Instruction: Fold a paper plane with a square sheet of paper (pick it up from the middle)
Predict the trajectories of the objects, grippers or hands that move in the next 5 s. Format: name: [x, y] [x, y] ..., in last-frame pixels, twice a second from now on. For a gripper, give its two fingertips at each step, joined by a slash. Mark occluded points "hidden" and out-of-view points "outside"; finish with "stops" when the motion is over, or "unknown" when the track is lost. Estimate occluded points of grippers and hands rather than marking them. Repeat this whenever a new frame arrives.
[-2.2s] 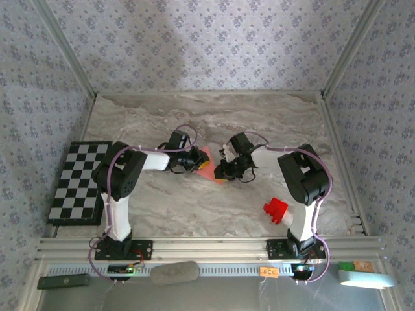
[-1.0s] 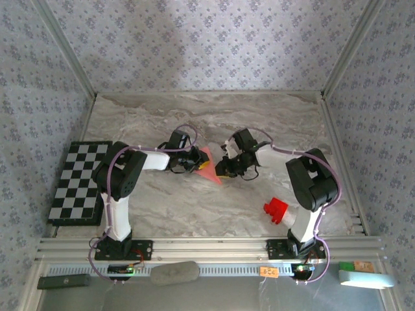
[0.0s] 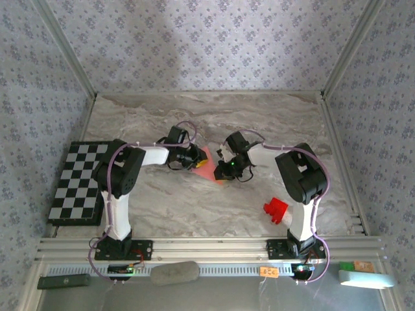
robot's left gripper: [205, 162]/[207, 160] [194, 153]/[196, 152] [185, 142]/[187, 140] [204, 158]/[205, 157] [203, 160]/[203, 160] [203, 160]/[203, 160] [203, 160]/[203, 160] [203, 160]/[203, 160] [203, 160]/[204, 159] [183, 147]/[192, 138] [169, 164]/[180, 150]
robot's right gripper: [216, 180]/[218, 180] [217, 180]/[219, 180] [217, 180]/[219, 180] [217, 180]/[219, 180] [216, 176]/[218, 176] [209, 168]/[210, 168] [212, 173]/[213, 173] [223, 183]/[224, 183] [226, 180]/[229, 181] [217, 162]/[223, 163] [208, 163]/[211, 164]

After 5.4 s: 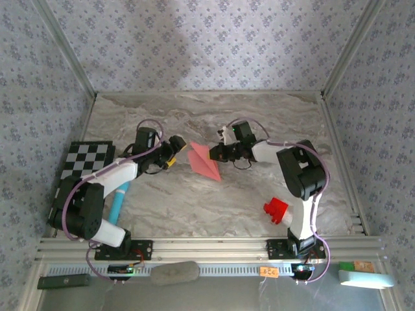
pink folded paper: [204, 161] [202, 141] [202, 135] [203, 132] [202, 131] [194, 134] [181, 140] [179, 147] [185, 157] [187, 158] [193, 159]
robot's left gripper: [176, 158]/[185, 145] [197, 146]/[203, 139] [206, 141]/[209, 137] [208, 137]/[209, 135] [208, 136]/[209, 135] [200, 140]/[200, 139] [185, 140]/[187, 140] [184, 154]/[186, 155] [188, 160]/[192, 162] [195, 160]/[204, 162] [208, 167]/[217, 166]
robot's right gripper: [208, 157]/[208, 157] [208, 136]/[208, 136] [207, 131]/[207, 131] [209, 129]/[209, 129] [209, 128]/[210, 130] [222, 128]/[225, 133] [238, 134]/[245, 139] [249, 143]/[257, 148] stops

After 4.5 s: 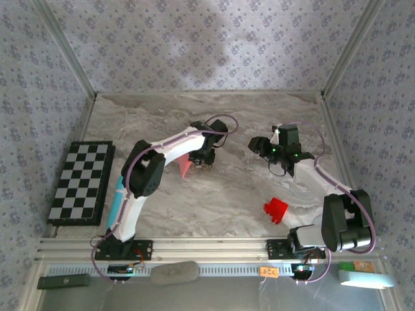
pink folded paper: [187, 158] [193, 159] [199, 157] [200, 156] [196, 157] [195, 157] [205, 161] [210, 163] stops
robot's left gripper: [195, 160]/[204, 162] [207, 166]/[217, 166] [204, 163]/[208, 162] [195, 162]/[196, 162] [190, 162]/[190, 162] [188, 164]/[188, 164] [202, 170]/[202, 170] [203, 171]/[204, 170] [200, 173]/[200, 173] stops
robot's right gripper: [250, 144]/[258, 150] [251, 144]/[259, 150] [249, 147]/[257, 153] [248, 148]/[256, 153] [243, 151]/[251, 156] [231, 153]/[238, 157] [221, 155]/[224, 157] [216, 161]/[219, 163] [217, 161]/[220, 163] [226, 155]/[232, 160] [222, 166]/[227, 170]

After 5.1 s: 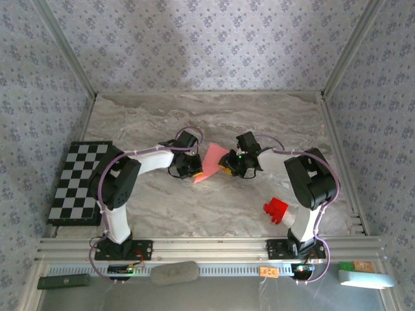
pink folded paper: [213, 162] [212, 162] [211, 161] [213, 160] [221, 153] [225, 153] [226, 155] [226, 157] stops
robot's left gripper: [200, 173]/[200, 173] [199, 173]/[200, 173] [198, 173]/[201, 172] [194, 166]/[203, 162] [203, 161]/[217, 166] [211, 161]/[219, 171] [214, 164]/[218, 172] [215, 168]/[217, 172] [216, 171]/[217, 173] stops
robot's right gripper: [220, 165]/[225, 170] [217, 166]/[220, 168] [216, 167]/[218, 168] [219, 165]/[220, 165] [226, 158]/[226, 158] [230, 156]/[230, 156] [229, 157]/[230, 157] [229, 159]/[230, 161] [228, 162]/[232, 167] [229, 165]/[231, 168] [229, 167]/[230, 168]

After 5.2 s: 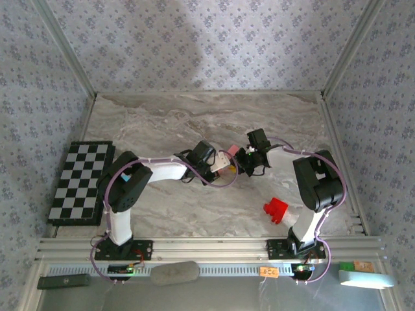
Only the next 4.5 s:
robot's left gripper: [216, 173]/[218, 175] [218, 171]/[218, 172] [220, 167]/[220, 167] [221, 168]/[221, 168] [219, 171]/[219, 171] [219, 170]/[219, 170] [222, 167]/[222, 167] stops
robot's right gripper: [229, 166]/[230, 168] [230, 159]/[237, 168] [234, 150]/[244, 159] [236, 156]/[246, 161] [232, 160]/[242, 164] [226, 161]/[236, 164] [226, 160]/[235, 163] [227, 158]/[236, 162] [227, 154]/[235, 157] [224, 154]/[232, 157]

